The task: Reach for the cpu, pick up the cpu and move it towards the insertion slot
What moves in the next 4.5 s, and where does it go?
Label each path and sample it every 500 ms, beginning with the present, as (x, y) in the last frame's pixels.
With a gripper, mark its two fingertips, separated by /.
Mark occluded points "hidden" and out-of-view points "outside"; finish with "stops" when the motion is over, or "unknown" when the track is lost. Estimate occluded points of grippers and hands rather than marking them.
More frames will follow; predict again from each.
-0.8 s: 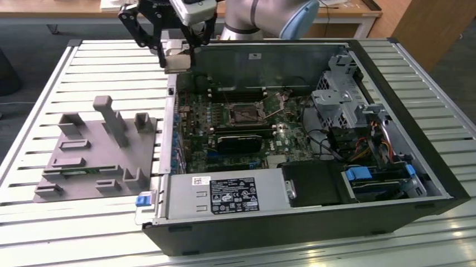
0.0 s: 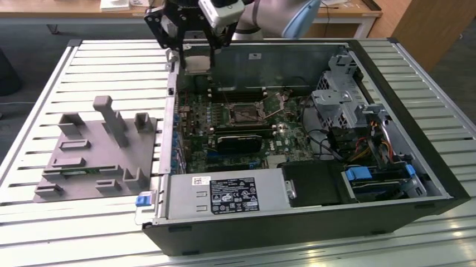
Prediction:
square silver CPU: (198, 65) (209, 64) (220, 64) (228, 63) (236, 62) (244, 61) (252, 61) (260, 60) stops
robot gripper: (184, 67)/(212, 66) (195, 67)/(223, 65) (205, 67)/(234, 64) (214, 66)/(242, 64) (222, 65)/(250, 63) (231, 64)/(258, 62) (239, 63)/(266, 62) (247, 63)/(273, 62) stops

